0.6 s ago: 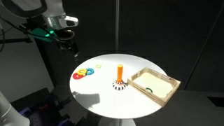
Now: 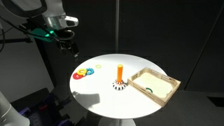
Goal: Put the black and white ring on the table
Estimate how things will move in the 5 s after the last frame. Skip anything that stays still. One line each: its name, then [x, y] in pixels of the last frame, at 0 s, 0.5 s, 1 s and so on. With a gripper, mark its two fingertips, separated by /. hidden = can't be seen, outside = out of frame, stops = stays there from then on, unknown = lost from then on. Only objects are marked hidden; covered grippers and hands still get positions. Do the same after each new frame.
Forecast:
gripper: [75, 61]/[66, 57] [76, 60]/[67, 56] [85, 61]/[76, 57] [95, 66]/[87, 62] [104, 73]/[96, 69] [105, 74]/[98, 69] [108, 79]/[101, 73] [113, 83]/[106, 77] [117, 85]/[110, 79] [121, 86]/[114, 80] [121, 85]/[115, 79]

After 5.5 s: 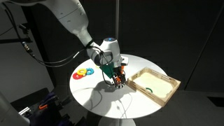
black and white ring: [120, 82] [120, 82] [120, 82] [121, 80] [121, 77] [122, 74] [122, 69] [121, 62] [120, 56] [120, 56] [119, 59]
gripper: [123, 83]/[116, 77] [122, 84]/[116, 78] [121, 85]/[115, 78] [121, 85]/[115, 78] [122, 83]/[116, 78] [122, 79]/[116, 74] [124, 74]/[117, 69] [123, 67]/[117, 62] [122, 60]/[116, 56] [122, 60]/[115, 56] [119, 64]/[112, 59]

